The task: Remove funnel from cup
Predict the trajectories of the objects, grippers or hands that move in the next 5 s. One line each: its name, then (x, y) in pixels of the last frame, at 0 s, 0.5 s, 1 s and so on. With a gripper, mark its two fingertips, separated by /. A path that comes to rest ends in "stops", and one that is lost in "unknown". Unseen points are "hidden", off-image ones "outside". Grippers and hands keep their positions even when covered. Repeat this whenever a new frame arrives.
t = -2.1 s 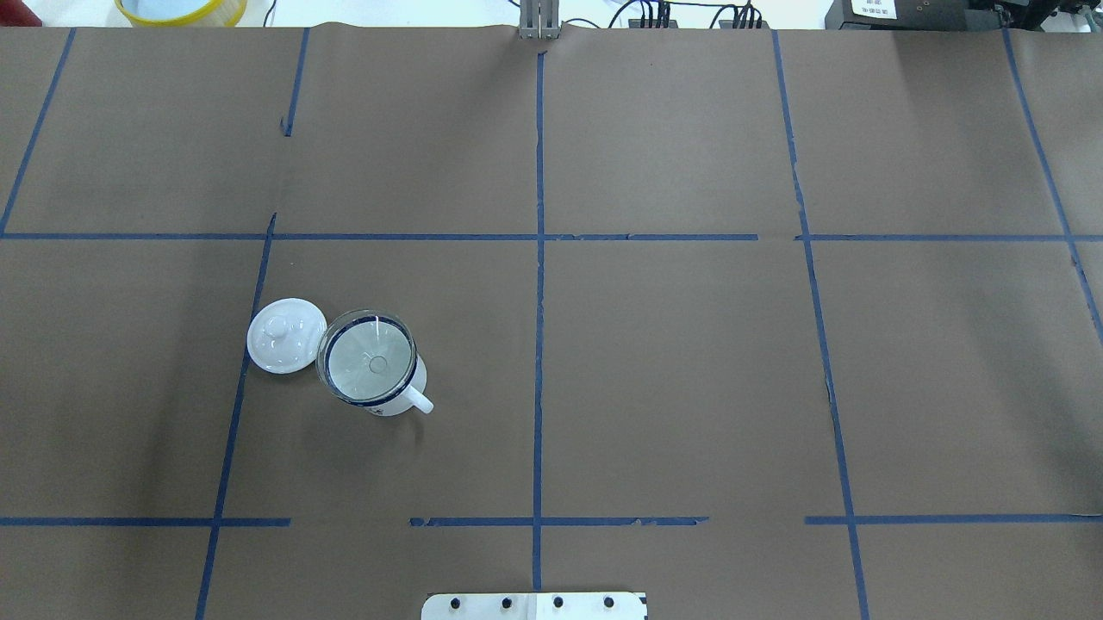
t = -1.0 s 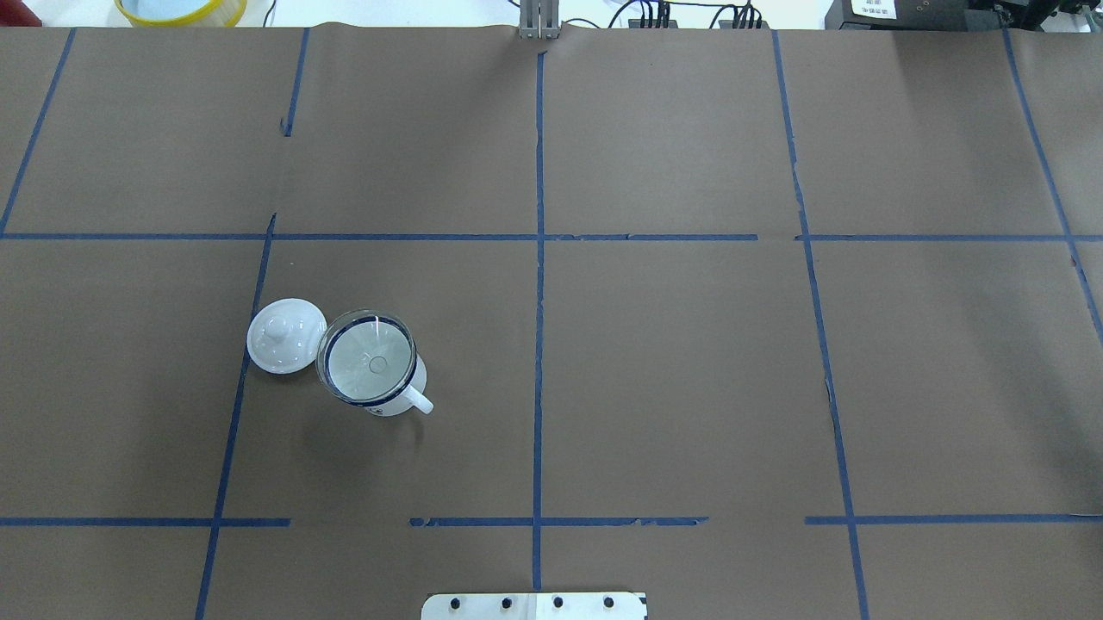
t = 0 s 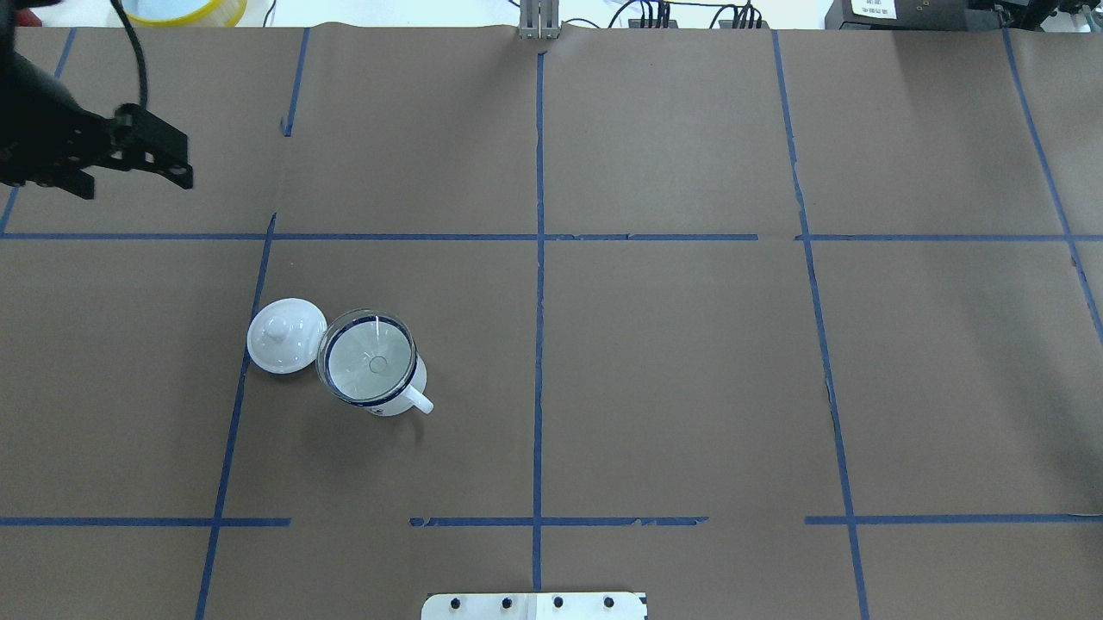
clear glass funnel: (367, 358) (367, 358) (367, 358) (367, 358) (366, 356) (339, 329) (258, 271) (228, 152) (243, 82) (292, 107) (315, 147)
robot's left gripper: (91, 187)/(183, 179) (246, 263)/(331, 258) (332, 314)/(410, 311) (366, 329)/(437, 325) (381, 331)/(428, 328) (397, 332)/(400, 332) (320, 258)/(324, 257) (274, 116)/(277, 115) (255, 14)/(257, 11) (296, 65)/(297, 62) (310, 109)/(310, 106)

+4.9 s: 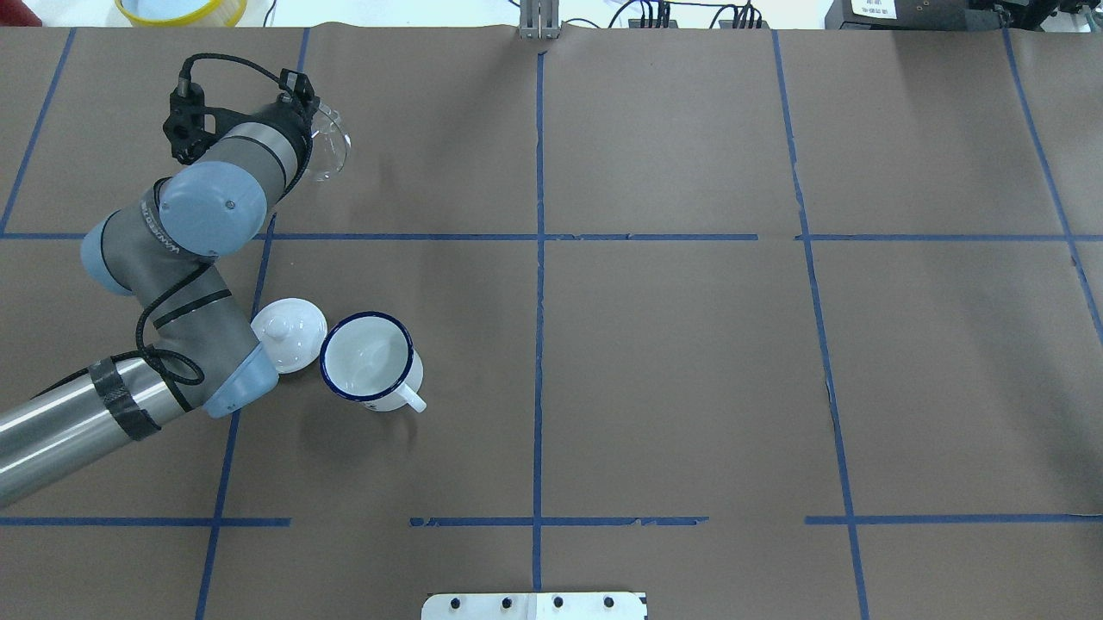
clear glass funnel: (315, 145) (312, 157) (310, 164) stops
robot's left gripper: (311, 104)/(311, 102) (306, 118)/(306, 116) (304, 126)/(305, 119) (301, 149)/(306, 116) (299, 170)/(318, 116) (257, 218)/(296, 172) (211, 252)/(273, 224) (219, 288)/(285, 272) (240, 319)/(305, 307) (242, 323)/(305, 312) (248, 325)/(302, 315)

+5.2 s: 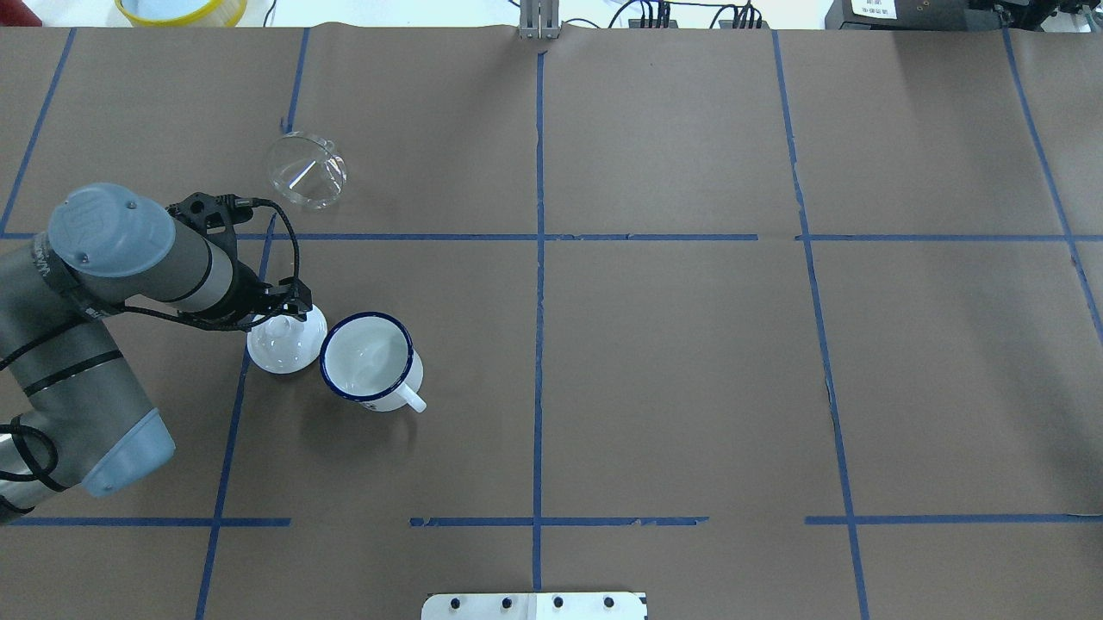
white round lid: (286, 336) (285, 335) (270, 325) (248, 301) (254, 284) (318, 315) (360, 338) (358, 344) (354, 351) stops
robot's left gripper: (250, 325)/(302, 316) (256, 324)/(299, 317) (264, 319)/(288, 315) (219, 273)/(247, 270) (224, 254)/(255, 250) (313, 305)/(342, 298) (341, 317)/(368, 310) (335, 325)/(362, 318) (334, 331)/(361, 325) stops

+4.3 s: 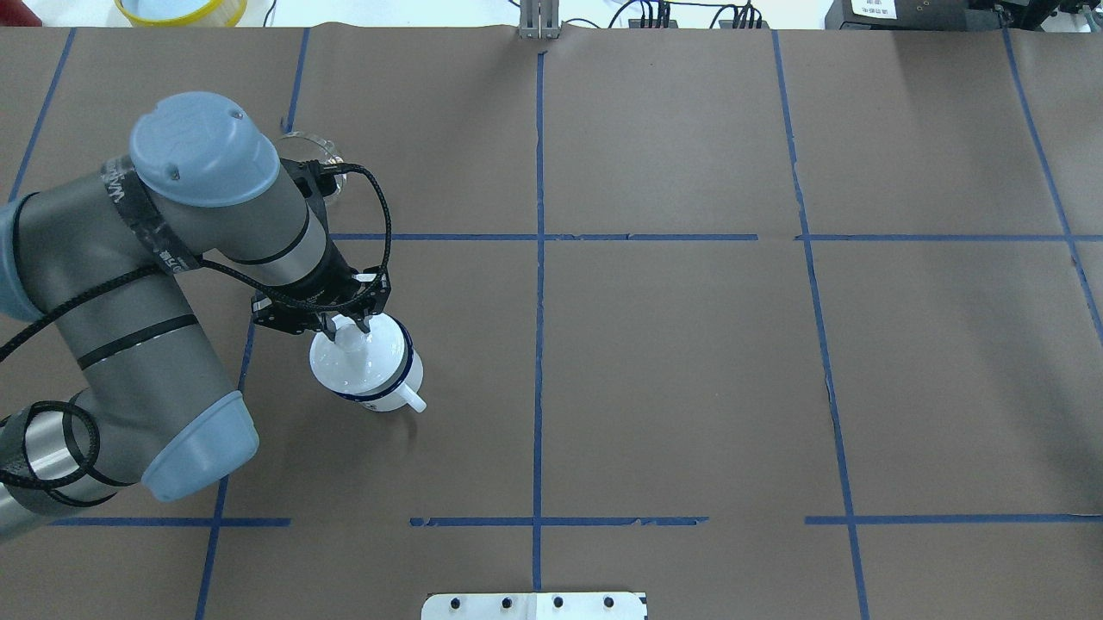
robot's left gripper: (336, 333)/(363, 327) (338, 333)/(365, 327) (339, 333)/(369, 326) (315, 331)/(389, 314) (303, 305)/(379, 286) (226, 222)/(306, 202) (25, 120)/(119, 117) outside outside outside outside

